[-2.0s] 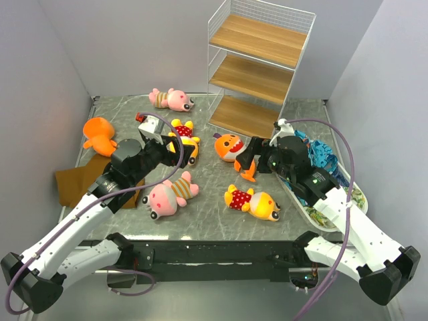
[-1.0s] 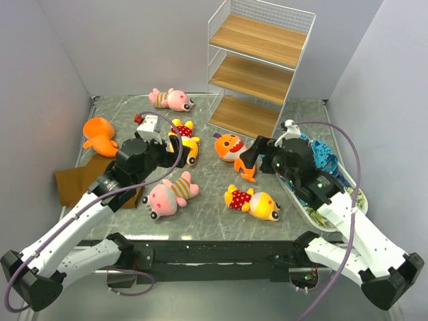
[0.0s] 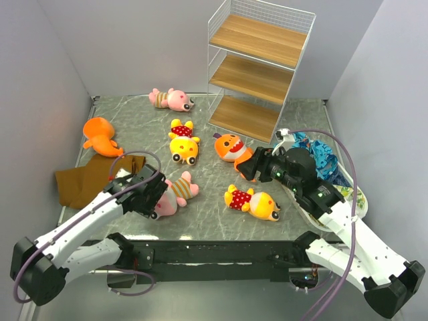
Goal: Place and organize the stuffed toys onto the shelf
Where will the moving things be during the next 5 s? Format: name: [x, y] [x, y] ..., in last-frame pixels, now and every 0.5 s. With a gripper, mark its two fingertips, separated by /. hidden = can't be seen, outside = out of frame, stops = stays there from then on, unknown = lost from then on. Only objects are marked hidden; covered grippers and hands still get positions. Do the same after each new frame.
pink striped plush toy: [170, 196] [173, 195] [185, 182] [194, 187] [196, 189] [198, 185] [198, 184] [198, 188] [197, 182] [204, 137] [241, 52]
robot's left gripper: [153, 208]/[165, 189] [164, 196]/[164, 195] [174, 177]/[174, 177] [183, 180]/[183, 181] [186, 183]/[186, 183] [190, 180]/[191, 180] [190, 179]/[191, 179] [188, 182]/[188, 183] [180, 174]/[197, 178] [141, 121]/[164, 116] [134, 141]/[157, 135]
robot's right gripper: [237, 165]/[252, 165] [234, 165]/[247, 163] [217, 176]/[228, 161] [214, 209]/[214, 186] [211, 218]/[208, 201] [210, 211]/[207, 193] [213, 210]/[210, 193] [215, 212]/[212, 195] [210, 201]/[210, 201] [213, 156]/[213, 156] [244, 66]/[244, 66]

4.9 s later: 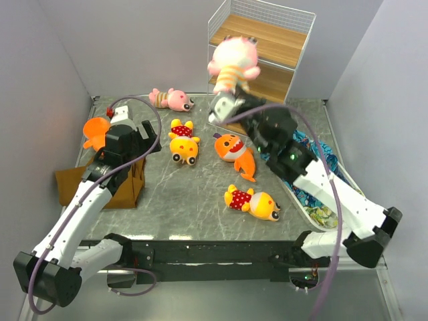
pink striped plush toy: [233, 64] [263, 20] [271, 26] [280, 28] [285, 31] stops
pink striped plush toy: [172, 100] [172, 100] [172, 100] [172, 100] [172, 100] [172, 100] [172, 100] [172, 100] [172, 100] [172, 101] [157, 101]
robot's left gripper: [134, 143]/[158, 137] [134, 140]/[158, 134] [135, 140]/[158, 134] [135, 140]/[159, 134] [135, 140]/[159, 134] [135, 140]/[158, 134] [139, 139]/[161, 133] [131, 110]/[145, 96] [142, 102]/[152, 90] [151, 98]/[154, 95] [144, 92]/[144, 92]
robot's right gripper: [235, 86]/[235, 86] [259, 41]/[260, 41] [265, 46]/[268, 43] [270, 48]/[275, 43] [277, 48]/[285, 41] [272, 50]/[292, 32] [231, 84]/[257, 70] [225, 148]/[246, 137] [225, 144]/[247, 134] stops

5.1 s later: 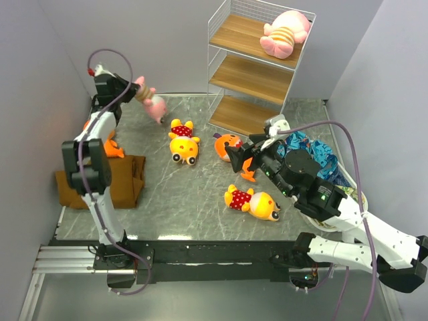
pink striped plush toy: [150, 101] [154, 111] [167, 154] [177, 191] [180, 198] [181, 199] [189, 200] [190, 200] [182, 195] [183, 195] [185, 192]
robot's left gripper: [139, 86]/[139, 86] [132, 93]/[132, 92] [145, 156]/[145, 156] [155, 182]/[155, 182] [152, 192]/[158, 180] [138, 168]/[150, 155] [128, 152]/[145, 140] [125, 153]/[143, 142] [122, 153]/[140, 143] [118, 157]/[138, 146] [108, 158]/[128, 145]
robot's right gripper: [226, 146]/[248, 135] [224, 149]/[245, 141] [210, 161]/[227, 163] [200, 177]/[216, 183] [186, 188]/[201, 194] [193, 194]/[196, 193] [201, 189]/[201, 189] [197, 190]/[197, 190] [192, 191]/[190, 178] [182, 197]/[186, 183] [172, 214]/[175, 198]

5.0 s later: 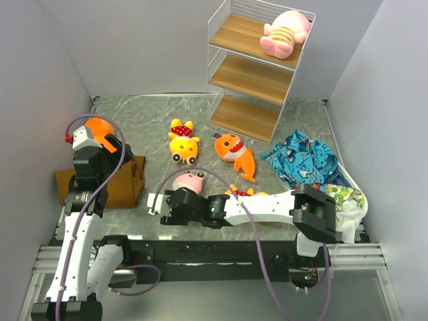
pink striped plush toy: [185, 192] [186, 192] [193, 188] [214, 105] [231, 45] [234, 29] [240, 19] [240, 22] stops
robot's left gripper: [107, 158]/[128, 145] [106, 159]/[127, 146] [106, 160]/[127, 147] [113, 158]/[133, 147] [115, 158]/[135, 147] [117, 156]/[137, 146] stops
robot's right gripper: [173, 214]/[176, 199] [178, 218]/[179, 205] [185, 202]/[185, 202] [196, 126]/[196, 126] [214, 55]/[214, 55] [217, 47]/[217, 47] [223, 39]/[224, 37] [223, 38]/[228, 27] [223, 36]/[224, 33] [228, 33]/[228, 32] [225, 38]/[227, 30]

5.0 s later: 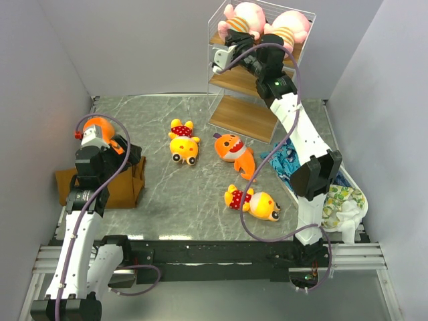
orange shark plush toy: [235, 154] [235, 154] [235, 154] [235, 154] [235, 154] [235, 154] [235, 155] [221, 147] [192, 150] [187, 151] [189, 152]
robot's left gripper: [120, 157]/[140, 148] [120, 157]/[139, 147] [119, 157]/[139, 147] [118, 157]/[138, 147] [117, 157]/[137, 147] [118, 158]/[138, 148] [120, 158]/[140, 148] [132, 152]/[150, 146] [155, 148]/[169, 144] [172, 147]/[183, 144] [182, 144]/[183, 144]
robot's right gripper: [225, 37]/[227, 31] [223, 44]/[228, 26] [204, 77]/[215, 54] [187, 129]/[204, 120] [215, 159]/[233, 151] [231, 151]/[246, 140] [235, 154]/[239, 151] [224, 144]/[224, 144] [190, 151]/[190, 151] [189, 154]/[189, 154] [190, 158]/[200, 154]

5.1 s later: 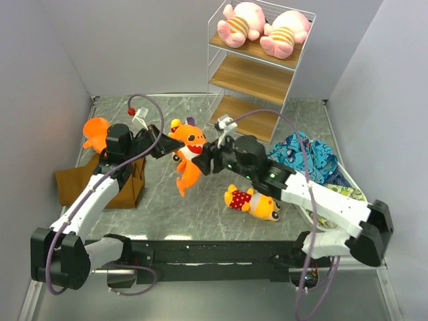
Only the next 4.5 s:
orange shark plush toy: [189, 152] [191, 148] [193, 146] [198, 143] [221, 118] [234, 84] [232, 68] stops
robot's left gripper: [183, 144]/[183, 144] [184, 136]/[184, 136] [185, 138]/[185, 138] [183, 140]/[184, 135] [153, 121]/[163, 112] [131, 145]/[149, 137] [132, 145]/[151, 137] [131, 145]/[150, 137] [129, 145]/[148, 136] [113, 152]/[132, 138]
robot's right gripper: [192, 159]/[203, 152] [206, 185]/[211, 164] [196, 179]/[201, 161] [195, 166]/[195, 166] [218, 133]/[218, 133] [228, 96]/[228, 96] [227, 76]/[227, 76] [226, 78]/[226, 76] [229, 85]/[229, 73] [217, 105]/[224, 89]

